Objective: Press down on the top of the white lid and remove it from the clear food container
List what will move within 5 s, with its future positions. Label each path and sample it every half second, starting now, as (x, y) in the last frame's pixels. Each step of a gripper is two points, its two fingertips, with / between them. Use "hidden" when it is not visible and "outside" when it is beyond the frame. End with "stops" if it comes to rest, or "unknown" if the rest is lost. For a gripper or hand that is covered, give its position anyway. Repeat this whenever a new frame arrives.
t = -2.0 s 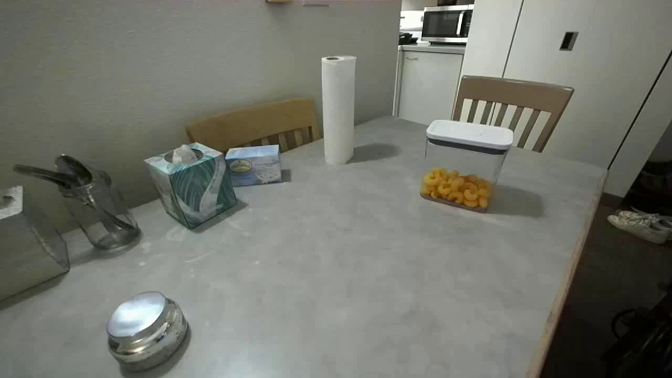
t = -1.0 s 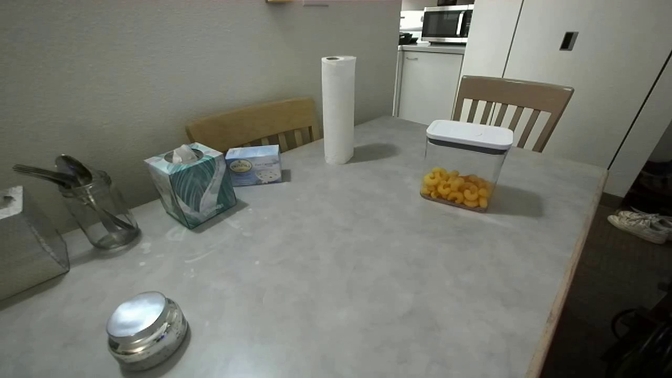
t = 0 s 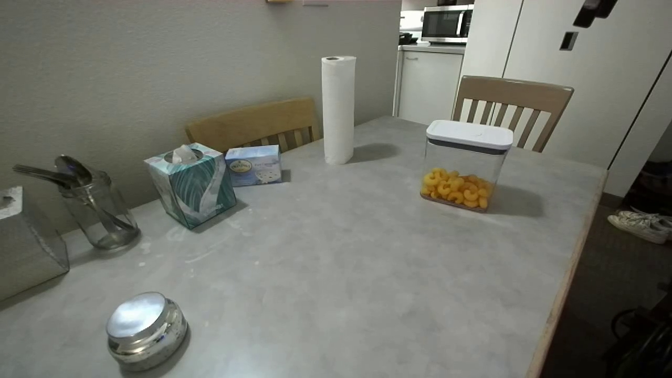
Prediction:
gripper: (598, 16)/(582, 26) (576, 20)/(564, 28) (504, 55)/(502, 62) (486, 73)/(489, 78) (488, 94)/(493, 99) (487, 114)/(490, 119) (474, 123)/(474, 124) (467, 132)/(467, 132) (467, 132)/(467, 132) (472, 136)/(472, 136) (476, 133)/(476, 133)

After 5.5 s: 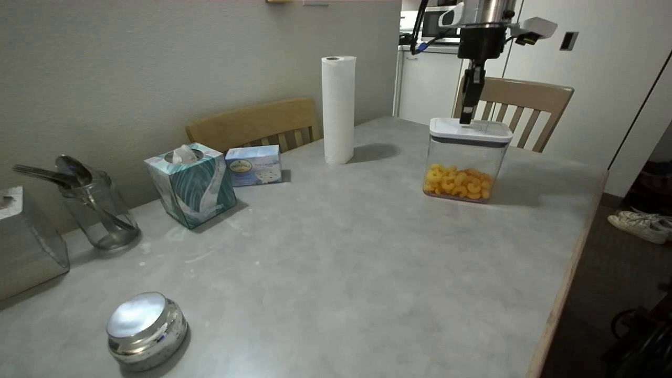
gripper: (464, 123)/(464, 123) (463, 118)/(463, 119) (468, 128)/(468, 128) (468, 127)/(468, 127) (469, 108)/(470, 112) (471, 111)/(484, 117) (477, 121)/(495, 128) (480, 123)/(498, 131) (477, 122)/(495, 129) (473, 121)/(491, 128) (463, 121)/(479, 129)

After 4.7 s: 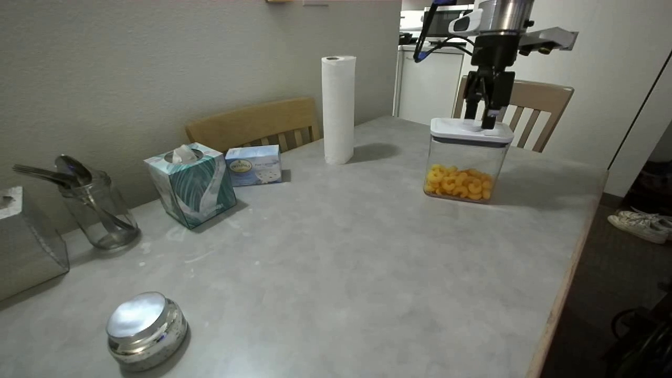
white lid: (471, 132) (471, 132) (469, 132) (469, 129) (460, 127) (451, 124) (441, 122) (432, 132) (419, 150) (410, 168) (406, 186)
gripper: (470, 121)/(487, 129) (461, 121)/(476, 128) (462, 123)/(470, 128) (463, 121)/(470, 126) (458, 108)/(464, 112) (445, 106)/(451, 110) (436, 110)/(442, 114) (428, 121)/(431, 124) (416, 137)/(417, 141) (406, 156)/(406, 160) (401, 179)/(401, 183)

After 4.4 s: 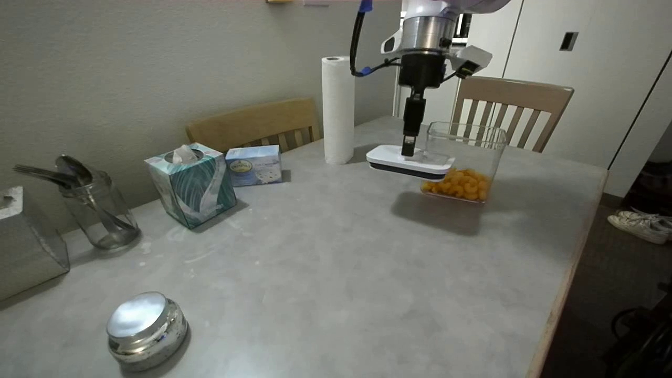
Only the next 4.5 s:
white lid: (411, 164) (407, 183) (403, 202) (396, 201) (387, 201) (385, 212) stops
gripper: (408, 151)/(408, 155) (401, 175)/(402, 179) (400, 189)/(401, 194) (394, 189)/(394, 194) (386, 188)/(384, 194) (384, 200)/(382, 206) (381, 198)/(379, 206) (381, 172)/(378, 180) (384, 131)/(388, 131) (386, 107)/(395, 100)

